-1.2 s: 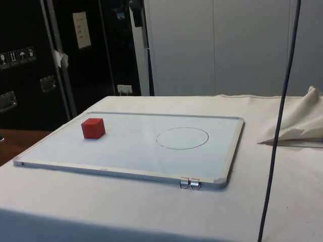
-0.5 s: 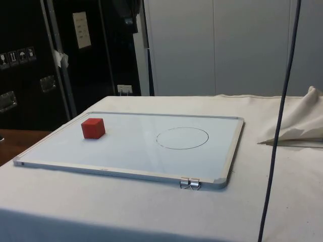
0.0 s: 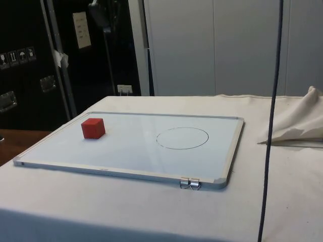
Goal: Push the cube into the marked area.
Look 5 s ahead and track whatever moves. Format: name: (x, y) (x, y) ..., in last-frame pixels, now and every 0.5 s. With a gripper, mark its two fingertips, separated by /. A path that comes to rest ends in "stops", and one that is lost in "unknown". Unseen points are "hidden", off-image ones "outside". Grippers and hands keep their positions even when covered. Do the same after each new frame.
red cube: (93, 129) (93, 129) (93, 129) (93, 129) (93, 129) (93, 129) (93, 129) (95, 128) (100, 129) (108, 130) (117, 130)
black gripper: (107, 32)/(110, 32) (88, 54)/(90, 53) (75, 70)/(77, 69) (74, 86)/(76, 85) (72, 101)/(75, 100) (71, 117)/(74, 116) (80, 134)/(82, 132) (86, 123)/(88, 122) (88, 125)/(90, 124) (95, 130)/(97, 129) (104, 133)/(106, 132)

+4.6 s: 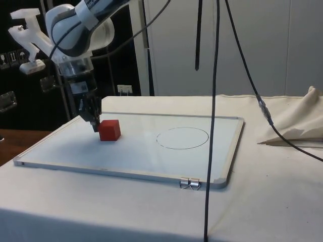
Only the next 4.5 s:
red cube: (110, 130) (119, 130) (127, 130) (134, 130) (144, 129) (158, 128) (172, 126) (178, 126) stops
black gripper: (96, 131)/(98, 130) (106, 134)/(108, 132) (115, 135)/(116, 133) (121, 131)/(122, 129) (132, 128)/(133, 126) (147, 126)/(148, 125) (162, 124)/(163, 123) (164, 121)/(164, 119) (157, 116)/(158, 115) (150, 112)/(151, 110)

